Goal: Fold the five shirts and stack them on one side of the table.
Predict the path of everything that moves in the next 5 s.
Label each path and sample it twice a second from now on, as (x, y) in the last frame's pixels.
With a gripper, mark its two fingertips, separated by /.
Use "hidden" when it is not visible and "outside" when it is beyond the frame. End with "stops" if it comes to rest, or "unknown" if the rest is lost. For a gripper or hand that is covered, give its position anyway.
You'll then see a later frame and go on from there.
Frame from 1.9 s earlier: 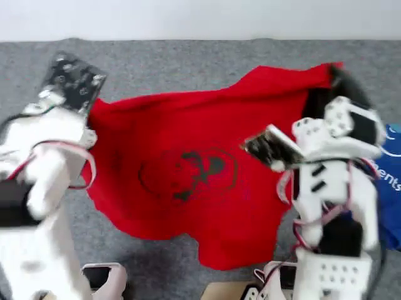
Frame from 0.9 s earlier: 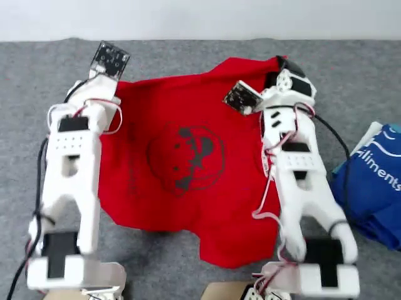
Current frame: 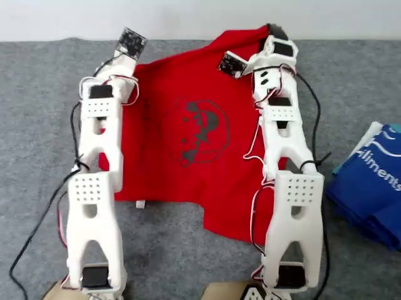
red t-shirt: (207, 132) (216, 128) (219, 133) (218, 135) stops
left gripper: (131, 71)/(127, 70) (130, 79)/(124, 77) (133, 92)/(113, 84) (128, 99)/(108, 89) (122, 108)/(103, 95) (120, 110)/(101, 98) (114, 114)/(94, 103) (108, 135)/(85, 126) (100, 163)/(76, 154) (92, 166)/(67, 159) (89, 163)/(65, 154)
right gripper: (264, 32)/(269, 26) (285, 31)/(291, 25) (281, 32)/(286, 26) (273, 44)/(290, 33) (288, 58)/(316, 41) (288, 82)/(316, 74) (283, 109)/(309, 105) (276, 153)/(303, 151) (266, 206)/(293, 204) (254, 229)/(279, 226) (247, 231)/(272, 227)

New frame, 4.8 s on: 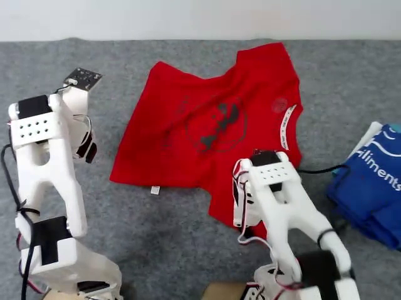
red t-shirt: (219, 136) (219, 136) (219, 136) (219, 136) (218, 134) (218, 133) (218, 132) (217, 129) (216, 113) (219, 101) (185, 144)
left gripper: (89, 163)/(65, 154) (89, 163)/(65, 154) (89, 163)/(65, 154) (89, 163)/(65, 154) (100, 160)/(76, 152) (121, 176)/(98, 168) (125, 177)/(105, 171) (115, 168)/(106, 165) (100, 127)/(94, 126) (85, 97)/(76, 95) (34, 75)/(23, 71)
right gripper: (249, 230)/(273, 226) (246, 231)/(269, 229) (245, 231)/(266, 229) (249, 230)/(255, 229) (254, 214)/(260, 213) (256, 210)/(262, 209) (256, 207)/(262, 207) (257, 194)/(263, 193) (263, 161)/(269, 161) (301, 103)/(309, 104) (348, 96)/(362, 103)

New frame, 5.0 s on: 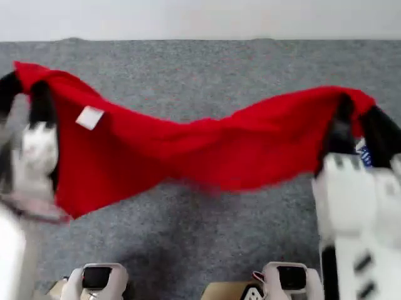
red t-shirt: (185, 144) (211, 217) (212, 211) (218, 157) (212, 156) (206, 178) (197, 170) (194, 166) (190, 162) (186, 156) (184, 152)
left gripper: (34, 75)/(23, 71) (0, 171)/(0, 170) (6, 175)/(2, 177) (13, 137)/(3, 142) (5, 134)/(0, 138) (10, 141)/(6, 142) (34, 138)/(23, 135) (51, 128)/(42, 125) (68, 117)/(61, 115) (82, 101)/(76, 100) (89, 92)/(82, 90)
right gripper: (348, 96)/(362, 103) (397, 179)/(400, 185) (400, 163)/(400, 169) (392, 77)/(399, 83) (388, 84)/(398, 90) (375, 116)/(380, 121) (319, 84)/(333, 86) (297, 70)/(308, 72) (275, 56)/(283, 57) (257, 43)/(263, 42) (249, 42)/(255, 41)

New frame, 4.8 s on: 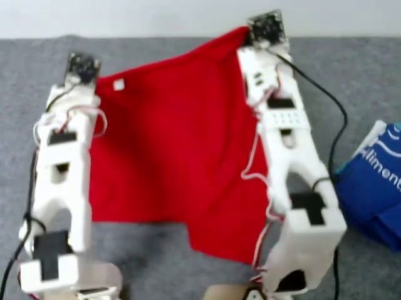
red t-shirt: (184, 151) (183, 155) (181, 160) (181, 165) (182, 170) (184, 174) (184, 177) (185, 178) stops
left gripper: (88, 88)/(81, 86) (90, 98)/(84, 97) (92, 109)/(86, 107) (92, 125)/(87, 124) (91, 146)/(86, 144) (90, 162)/(85, 160) (89, 172)/(84, 170) (88, 178)/(83, 176) (87, 184)/(82, 182) (82, 184)/(74, 183) (75, 181)/(62, 180)
right gripper: (250, 34)/(256, 34) (247, 54)/(254, 53) (245, 73)/(251, 72) (245, 97)/(251, 96) (248, 126)/(254, 125) (248, 153)/(254, 152) (248, 174)/(254, 172) (248, 190)/(254, 189) (249, 207)/(254, 205) (249, 213)/(254, 211) (249, 213)/(254, 211)

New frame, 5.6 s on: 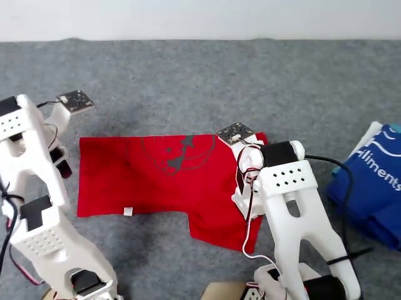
left gripper: (67, 178)/(48, 177) (69, 172)/(50, 171) (63, 169)/(46, 167) (55, 167)/(39, 164) (44, 164)/(29, 162) (41, 164)/(26, 161) (41, 164)/(26, 161) (23, 155)/(8, 153) stops
right gripper: (249, 213)/(254, 211) (238, 219)/(252, 213) (228, 224)/(243, 216) (217, 229)/(233, 220) (206, 236)/(222, 225) (201, 230)/(217, 220) (218, 244)/(222, 225) (220, 253)/(221, 234) (219, 254)/(220, 239) (216, 251)/(217, 242) (212, 240)/(213, 235)

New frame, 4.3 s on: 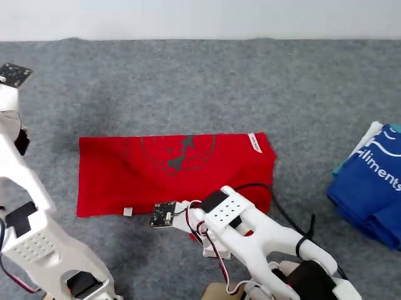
red t-shirt: (185, 181) (182, 184) (179, 183) (177, 182) (175, 178) stops
left gripper: (23, 155)/(7, 153) (23, 155)/(7, 153) (23, 155)/(7, 153) (23, 155)/(7, 153) (22, 156)/(7, 154) (21, 158)/(6, 156) (24, 157)/(9, 155) (30, 154)/(15, 152) (30, 154)/(15, 152) (29, 154)/(14, 152) (12, 154)/(0, 155)
right gripper: (219, 254)/(219, 242) (212, 247)/(212, 242) (213, 229)/(214, 224) (215, 212)/(216, 207) (211, 192)/(211, 187) (213, 176)/(214, 170) (217, 159)/(220, 150) (206, 181)/(208, 166) (194, 181)/(196, 169) (195, 182)/(197, 170) (200, 160)/(204, 148)

